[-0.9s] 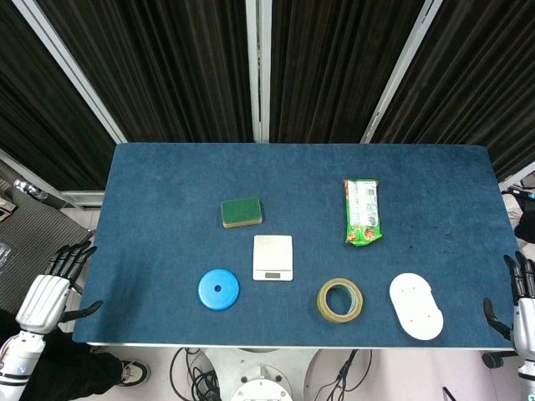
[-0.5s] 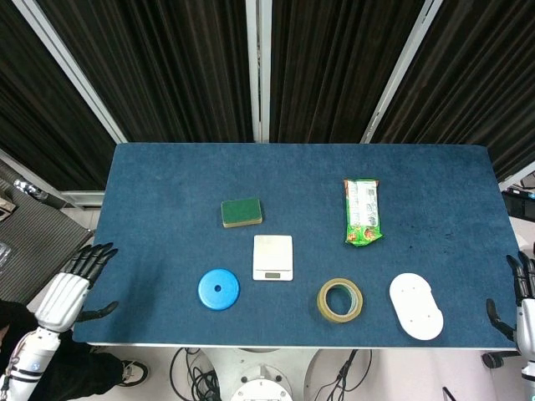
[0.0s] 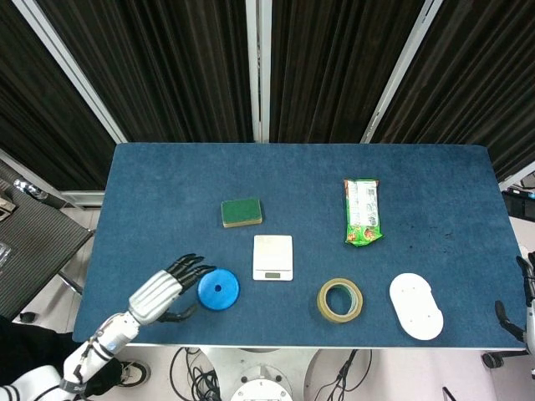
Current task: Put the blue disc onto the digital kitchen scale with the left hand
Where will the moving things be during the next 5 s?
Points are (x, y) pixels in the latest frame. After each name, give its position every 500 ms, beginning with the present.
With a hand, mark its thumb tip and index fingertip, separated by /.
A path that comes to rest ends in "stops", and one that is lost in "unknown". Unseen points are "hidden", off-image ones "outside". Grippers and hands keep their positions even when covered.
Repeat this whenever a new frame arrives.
left robot hand: (196, 306)/(216, 267) (230, 310)/(249, 272) (243, 306)/(261, 271) (246, 304)/(263, 270) (246, 303)/(263, 270) (245, 304)/(261, 271) (238, 302)/(255, 267) (212, 306)/(231, 264) (210, 321)/(230, 269) (219, 318)/(237, 270) (222, 313)/(239, 274)

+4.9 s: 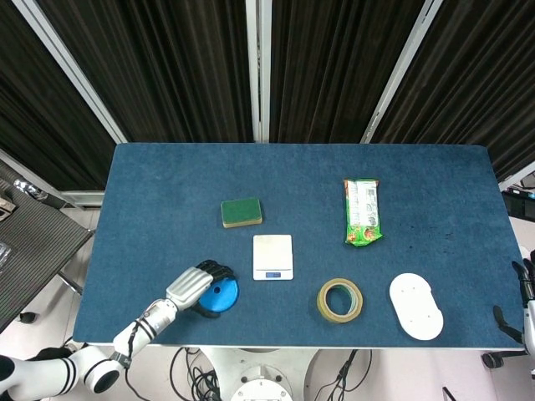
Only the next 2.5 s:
blue disc: (217, 292) (236, 277) (258, 265) (278, 254) stops
left robot hand: (219, 316)/(235, 277) (236, 302)/(253, 262) (259, 289)/(276, 251) (280, 278)/(297, 236) (278, 277)/(297, 231) (270, 270)/(289, 222)

